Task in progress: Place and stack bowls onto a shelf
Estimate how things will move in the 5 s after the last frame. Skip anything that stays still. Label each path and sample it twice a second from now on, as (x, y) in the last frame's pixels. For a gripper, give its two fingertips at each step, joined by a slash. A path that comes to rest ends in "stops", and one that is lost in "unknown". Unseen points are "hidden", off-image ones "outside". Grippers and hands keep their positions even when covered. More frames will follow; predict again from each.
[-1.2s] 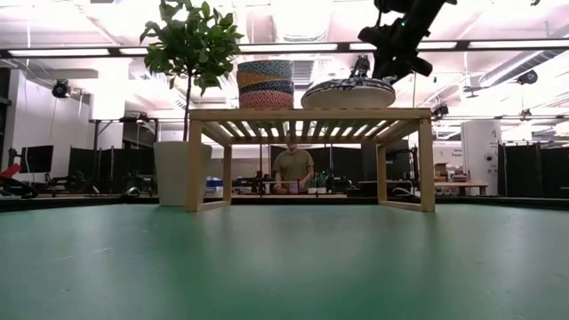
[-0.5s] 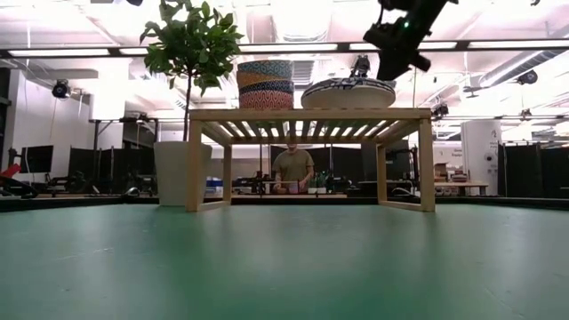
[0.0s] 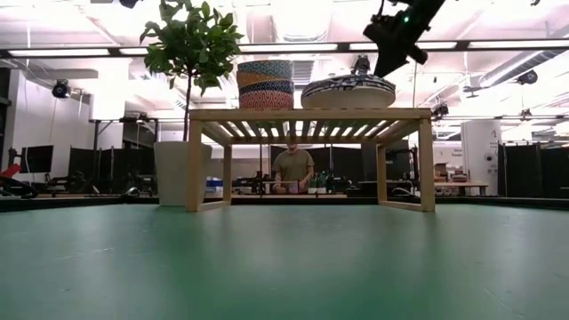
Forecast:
robot's left gripper: outside (165, 7)/(165, 7) (132, 22)/(132, 22) (120, 34)/(120, 34) (131, 62)/(130, 62) (136, 86)/(136, 86) (136, 90)/(136, 90) stops
robot's right gripper: (373, 79)/(373, 79) (371, 35)/(371, 35) (408, 27)/(408, 28) (433, 16)/(432, 16) (465, 31)/(464, 31) (460, 94)/(460, 94) (460, 117)/(460, 117) stops

